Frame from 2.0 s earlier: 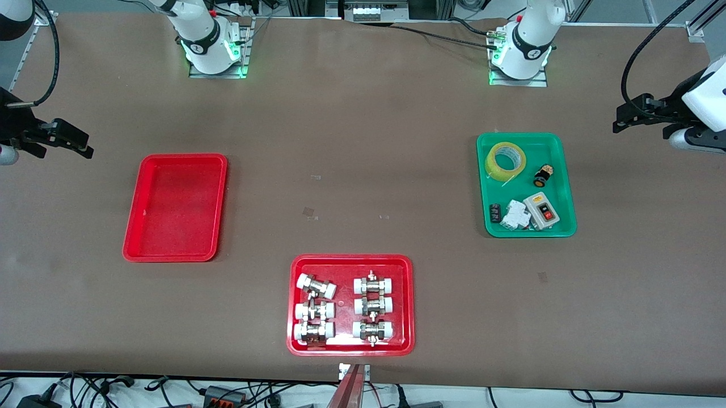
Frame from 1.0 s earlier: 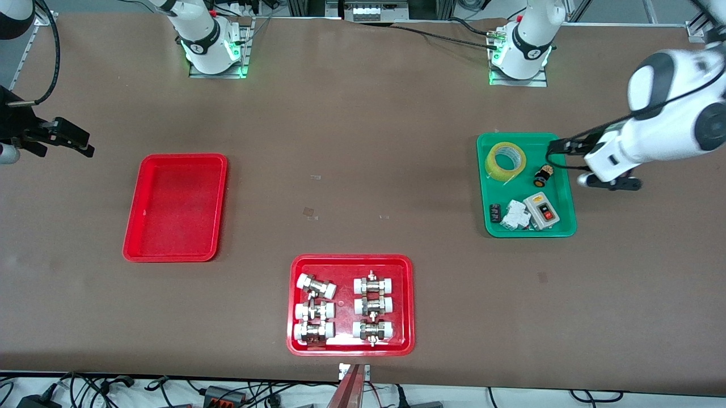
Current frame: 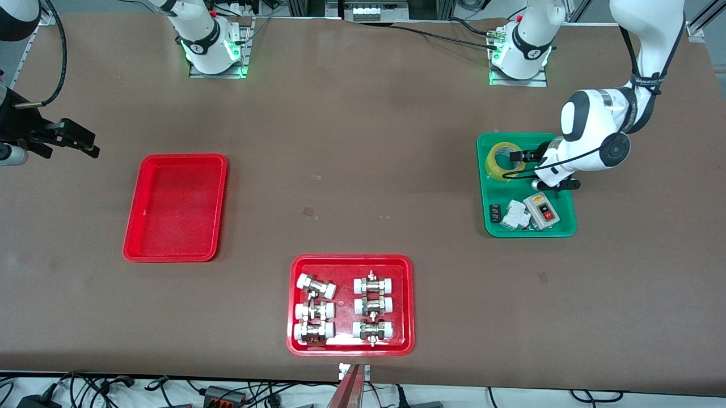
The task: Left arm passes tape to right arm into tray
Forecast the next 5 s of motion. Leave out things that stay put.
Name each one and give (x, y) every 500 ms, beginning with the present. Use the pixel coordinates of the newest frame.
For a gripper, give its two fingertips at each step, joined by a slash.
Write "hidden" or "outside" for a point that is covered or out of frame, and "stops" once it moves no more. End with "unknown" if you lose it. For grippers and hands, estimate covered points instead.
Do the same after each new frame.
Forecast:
yellow tape roll: (505, 161) (504, 159) (502, 158) (500, 157) (492, 161) (421, 161) (364, 167) (347, 175) stops
robot's left gripper: (512, 158)/(538, 157) (507, 156)/(525, 155) (512, 155)/(519, 155) (515, 156)/(521, 156) (515, 162)/(522, 162) (432, 158)/(438, 158) (376, 162)/(382, 161) (358, 169)/(363, 167) stops
robot's right gripper: (51, 154)/(95, 154) (51, 154)/(95, 154) (50, 154)/(94, 154) (53, 155)/(96, 155) (80, 154)/(119, 153) (122, 162)/(156, 158) (205, 182)/(231, 173) (231, 199)/(252, 185) (273, 193)/(298, 176) (314, 176)/(345, 163) (320, 174)/(352, 163)

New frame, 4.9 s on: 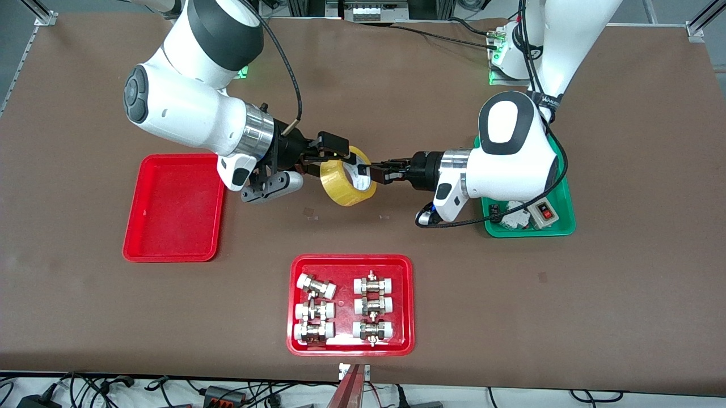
yellow tape roll: (348, 176) (348, 176) (348, 176) (348, 176) (344, 180) (314, 194) (223, 224) (203, 213) (183, 203) stops
robot's left gripper: (359, 170)/(364, 168) (359, 170)/(364, 168) (359, 170)/(364, 168) (358, 170)/(364, 168) (370, 171)/(389, 165) (465, 165)/(495, 169) (536, 170)/(576, 181) (584, 151)/(631, 161) (571, 136)/(619, 145) (592, 146)/(640, 152) (603, 146)/(650, 149)
robot's right gripper: (322, 173)/(354, 161) (319, 175)/(351, 163) (327, 174)/(347, 168) (328, 175)/(346, 168) (327, 177)/(346, 170) (301, 194)/(319, 190) (206, 219)/(218, 223) (157, 212)/(165, 215) (166, 201)/(173, 202) stops

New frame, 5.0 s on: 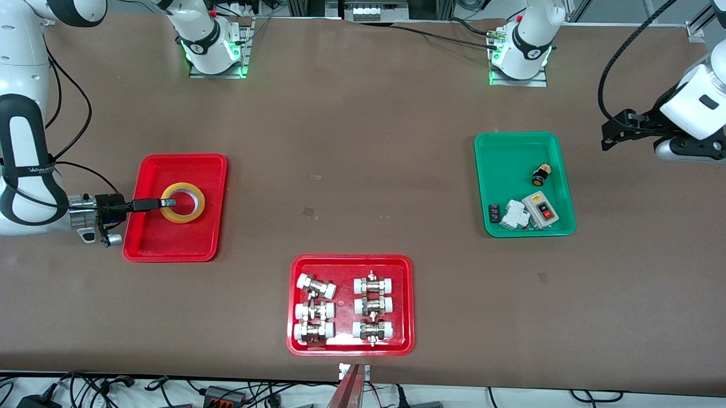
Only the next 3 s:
robot's left gripper: (603, 147)/(651, 149) (618, 154)/(664, 154) (619, 156)/(665, 157) (625, 158)/(671, 157) (624, 158)/(670, 158) (612, 157)/(658, 158) (620, 157)/(668, 159)
robot's right gripper: (167, 203)/(175, 202) (157, 213)/(172, 207) (109, 216)/(137, 210) (74, 202)/(110, 204) (38, 204)/(79, 208) (24, 195)/(72, 199) (29, 182)/(75, 186)

